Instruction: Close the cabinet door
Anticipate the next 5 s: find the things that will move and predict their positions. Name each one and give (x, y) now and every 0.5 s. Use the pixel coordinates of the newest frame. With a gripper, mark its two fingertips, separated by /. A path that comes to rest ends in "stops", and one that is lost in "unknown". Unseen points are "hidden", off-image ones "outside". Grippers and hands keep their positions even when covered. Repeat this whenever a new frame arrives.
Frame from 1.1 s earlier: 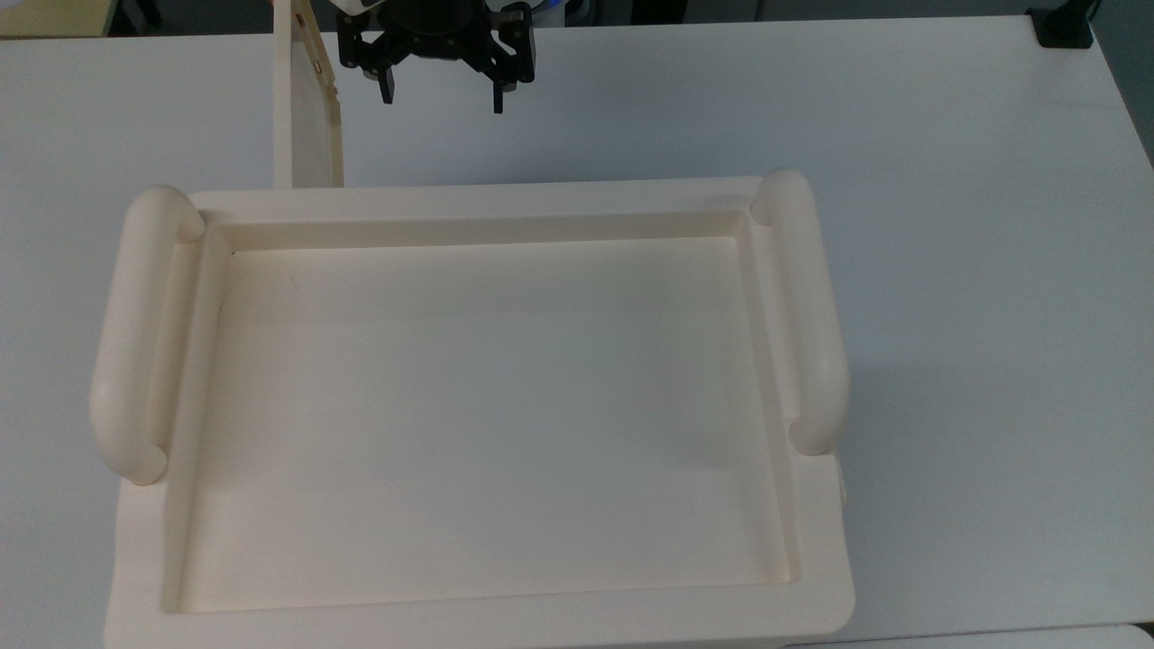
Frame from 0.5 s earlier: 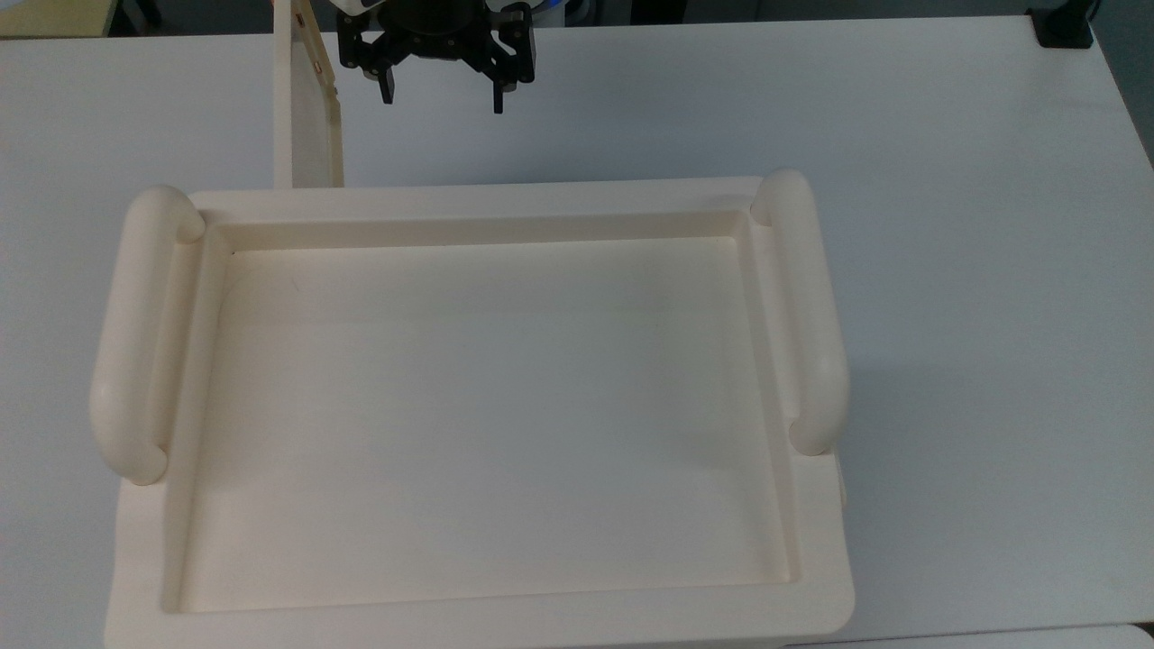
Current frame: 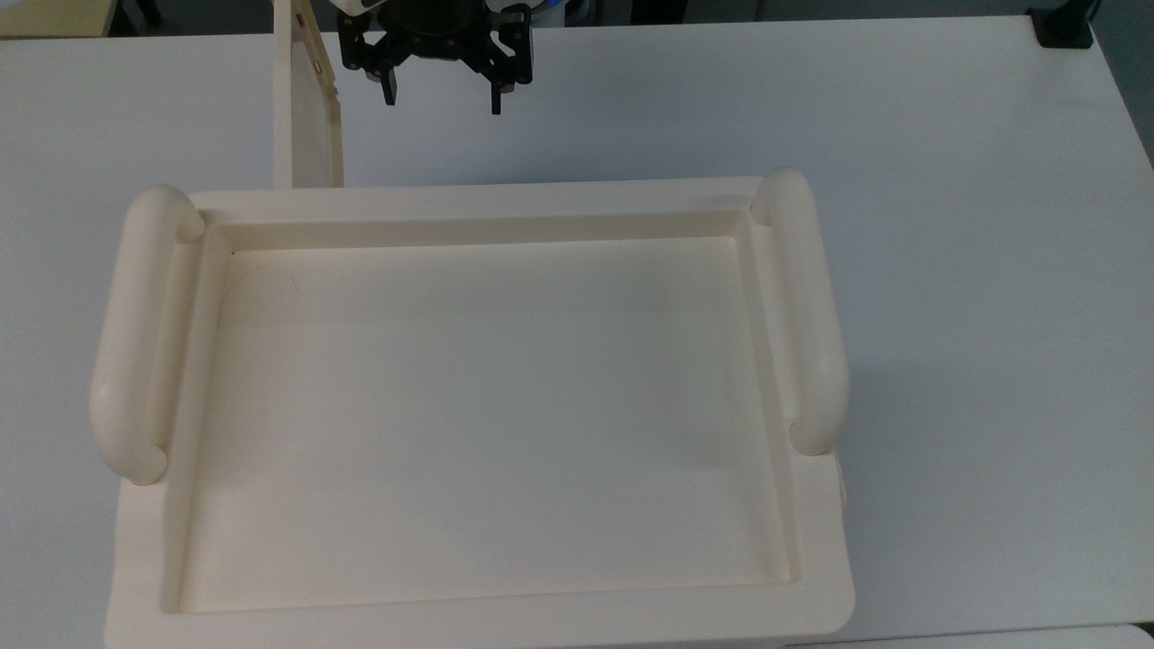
cream wooden cabinet door: (308, 119) (308, 119) (308, 119) (308, 119) (308, 119) (314, 120) (355, 126) hidden hidden hidden hidden
gripper: (395, 103)/(492, 111) (436, 116)/(454, 117) (439, 88)/(440, 88) outside outside outside (361, 46)/(362, 46) (439, 84)/(440, 84) (470, 128)/(471, 128) (501, 186)/(503, 186) (473, 132)/(475, 133)

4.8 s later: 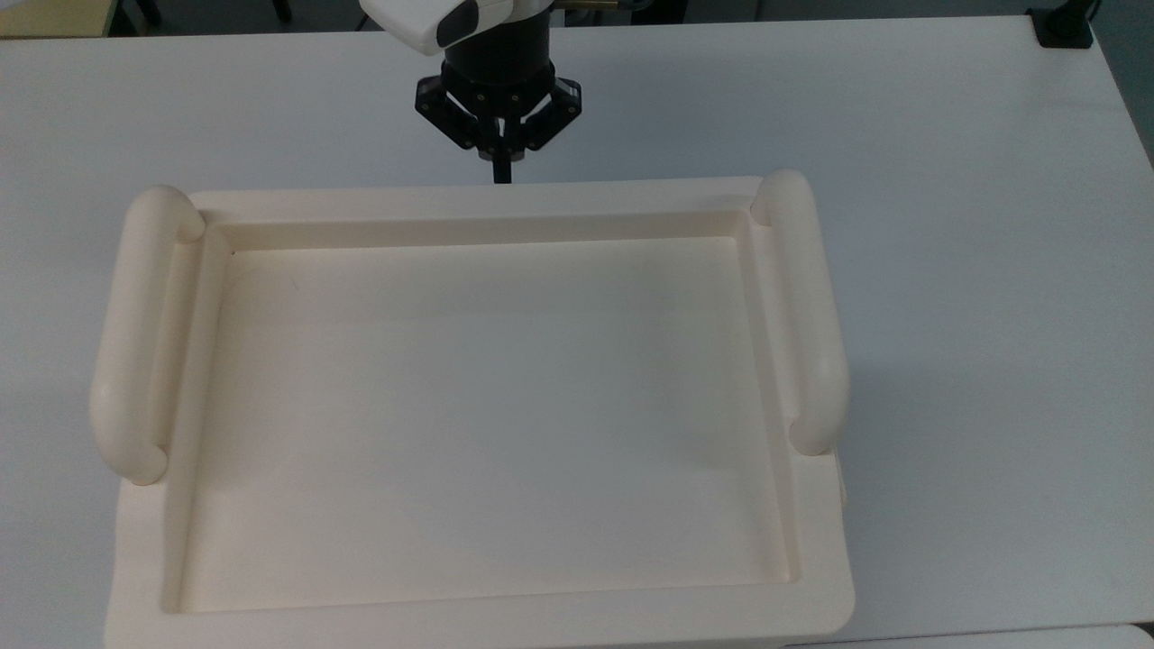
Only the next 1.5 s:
gripper: (503, 183)/(504, 183) (439, 77)/(462, 79) (395, 55)/(496, 63) (408, 60)/(510, 67)

